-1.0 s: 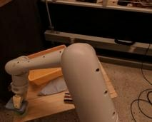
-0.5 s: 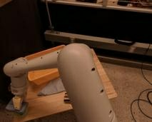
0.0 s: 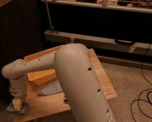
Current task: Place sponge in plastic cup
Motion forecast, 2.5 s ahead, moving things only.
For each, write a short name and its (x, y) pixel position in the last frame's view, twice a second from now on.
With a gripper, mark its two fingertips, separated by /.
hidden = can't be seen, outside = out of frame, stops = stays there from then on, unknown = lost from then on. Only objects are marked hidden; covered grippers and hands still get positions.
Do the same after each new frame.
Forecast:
robot's right gripper: (19, 106)/(20, 105) (18, 110)/(22, 104) (14, 115)/(25, 99) (14, 116)/(25, 98) (14, 115)/(26, 98) (16, 112)/(28, 96)

